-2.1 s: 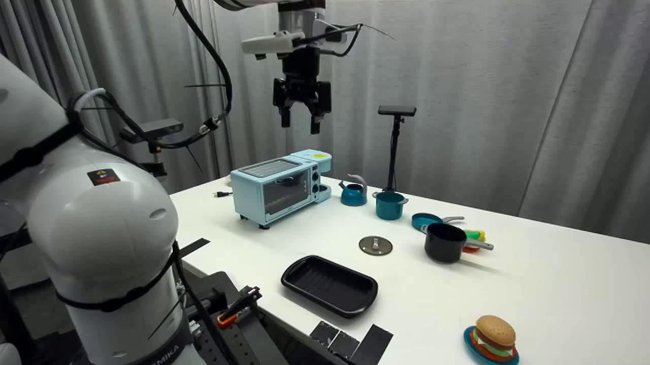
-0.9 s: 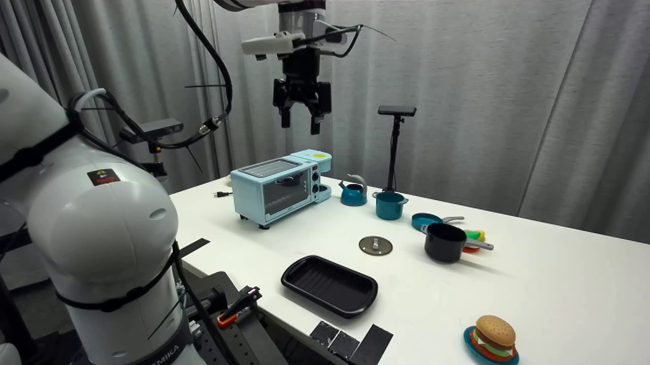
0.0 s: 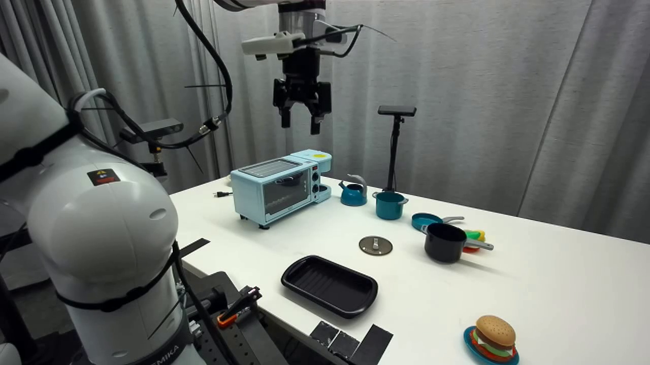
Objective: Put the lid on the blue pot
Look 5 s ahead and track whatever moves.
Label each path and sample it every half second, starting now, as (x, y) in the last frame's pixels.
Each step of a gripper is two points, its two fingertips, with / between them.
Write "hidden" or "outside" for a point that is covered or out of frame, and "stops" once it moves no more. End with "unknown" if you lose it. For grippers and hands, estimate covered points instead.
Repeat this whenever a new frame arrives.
gripper: (316, 134)/(289, 128) (316, 134)/(289, 128) (322, 159)/(298, 154) (367, 161)/(339, 160) (395, 166)/(364, 165) (399, 173)/(368, 172) (399, 174)/(368, 173) (401, 189)/(372, 185) (376, 210)/(351, 206) (379, 212)/(353, 207) (392, 215)/(366, 212)

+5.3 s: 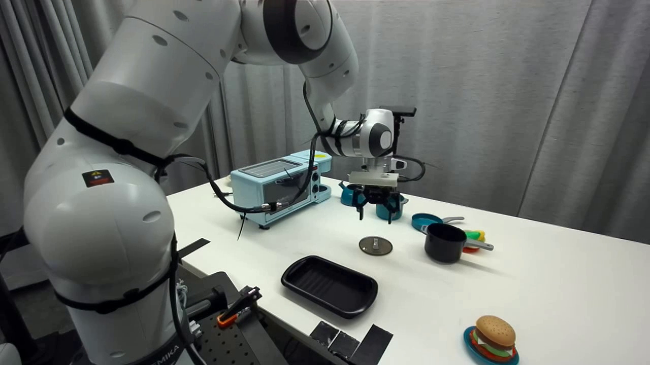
round glass lid with metal knob: (376, 245) (376, 245) (376, 245) (376, 245) (376, 245) (377, 245) (381, 245) (384, 243) (389, 232) (392, 224) (394, 220)
gripper: (389, 222)/(363, 219) (389, 223)/(363, 220) (388, 230)/(362, 226) (390, 238)/(364, 234) (390, 241)/(365, 237) (389, 244)/(370, 241) (384, 242)/(380, 241) (387, 241)/(383, 241) (392, 228)/(388, 227) (396, 217)/(392, 216) (396, 216)/(391, 216)

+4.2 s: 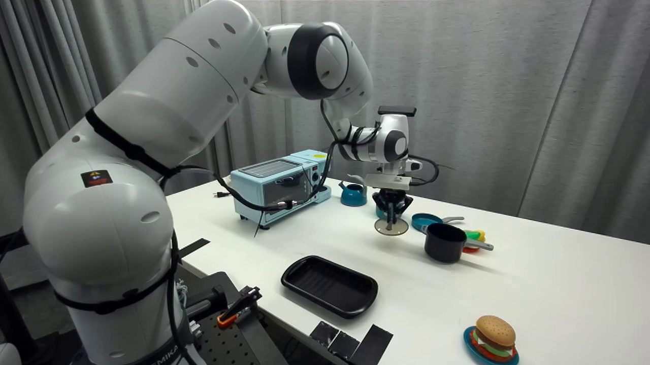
round glass lid with metal knob: (391, 226) (393, 222) (395, 218) (396, 213) (398, 202) (399, 197) (392, 196) stops
gripper: (394, 223)/(390, 222) (396, 216)/(392, 216) (396, 217)/(391, 216) (400, 209)/(396, 209) (400, 198)/(397, 198) (403, 192)/(399, 191) (399, 189)/(395, 188) (391, 190)/(387, 190) (392, 193)/(388, 192) (398, 192)/(387, 190) (403, 191)/(382, 189)

